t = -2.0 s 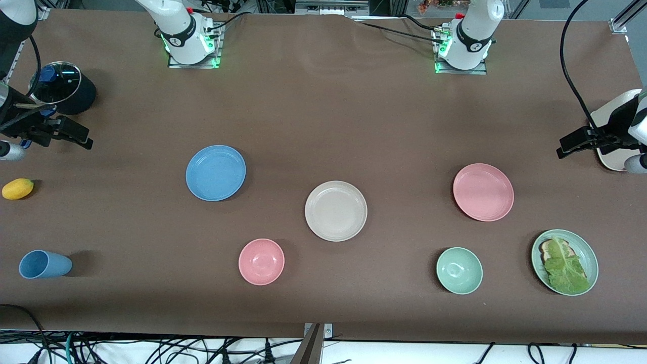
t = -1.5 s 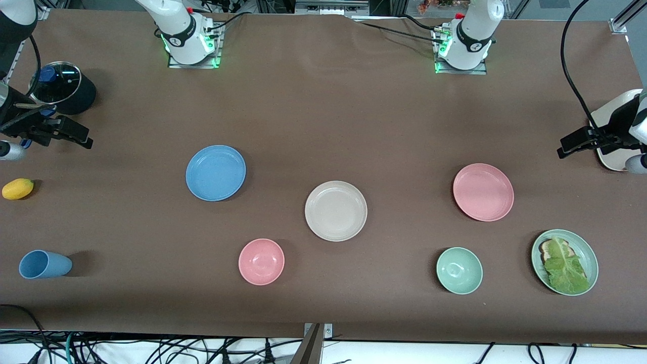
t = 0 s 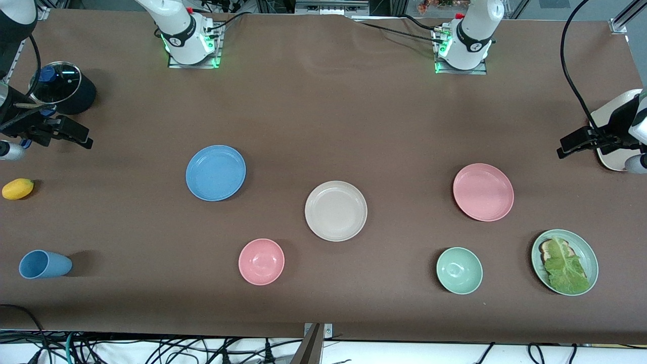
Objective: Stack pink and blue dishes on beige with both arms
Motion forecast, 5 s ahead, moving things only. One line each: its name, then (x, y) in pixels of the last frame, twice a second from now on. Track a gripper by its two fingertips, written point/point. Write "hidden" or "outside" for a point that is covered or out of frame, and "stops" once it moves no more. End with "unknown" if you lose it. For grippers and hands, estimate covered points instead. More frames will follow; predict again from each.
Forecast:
pink plate: (483, 192) (483, 192) (483, 192) (483, 192) (483, 192) (483, 192) (483, 192) (483, 192) (483, 192) (483, 201) (469, 204)
robot's left gripper: (560, 154)/(600, 150) (560, 154)/(600, 150) (560, 154)/(600, 150) (560, 154)/(599, 150) (557, 155)/(596, 151) (537, 177)/(570, 171) (519, 201)/(548, 195) (510, 202)/(536, 198) (507, 198)/(520, 196) (511, 197)/(512, 197) (503, 199)/(504, 198)
robot's right gripper: (50, 143)/(89, 145) (51, 143)/(90, 145) (51, 143)/(90, 145) (52, 143)/(91, 145) (53, 143)/(92, 145) (52, 145)/(91, 145) (50, 147)/(90, 145) (47, 148)/(88, 144) (43, 148)/(84, 145) (39, 150)/(80, 147) (52, 162)/(91, 159)

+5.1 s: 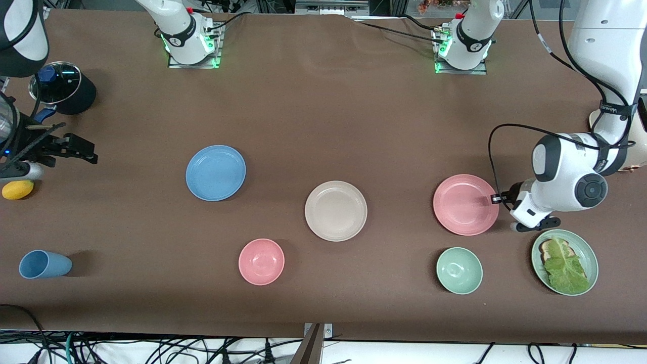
pink plate: (466, 204) (432, 195) (381, 185) (350, 186) (343, 197) (339, 208) stops
blue plate: (215, 173) (215, 173) (215, 173) (215, 173) (215, 173) (215, 173) (215, 173) (216, 173) (216, 174) (245, 181) (299, 194)
robot's left gripper: (497, 198)/(498, 198) (464, 188)/(465, 188) (409, 177)/(411, 177) (379, 183)/(380, 183) (373, 192)/(374, 192) (370, 198)/(377, 197) (379, 207)/(404, 203) (432, 207)/(460, 201) (490, 200)/(518, 194) (528, 186)/(561, 179) (546, 177)/(582, 169)
robot's right gripper: (56, 163)/(94, 160) (110, 170)/(146, 164) (125, 177)/(159, 170) (149, 181)/(178, 176) (162, 172)/(188, 168) (166, 175)/(192, 172) (177, 180)/(197, 177) (186, 177)/(187, 177) (184, 176)/(185, 176) (196, 182)/(197, 181) (270, 192)/(271, 192)

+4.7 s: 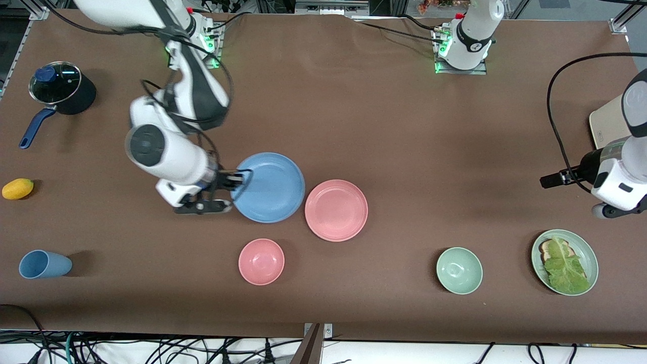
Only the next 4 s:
blue plate: (268, 187) (320, 199) (328, 203) (337, 207) stops
robot's left gripper: (543, 182)/(578, 173) (545, 171)/(583, 164) (552, 152)/(593, 149) (559, 139)/(599, 135) stops
robot's right gripper: (231, 188)/(232, 188) (288, 194)/(289, 194) (306, 197)/(307, 197) (305, 200)/(306, 200) (300, 202)/(311, 203) (250, 207)/(280, 212) (164, 172)/(201, 175) (124, 142)/(162, 143) (63, 126)/(102, 125)

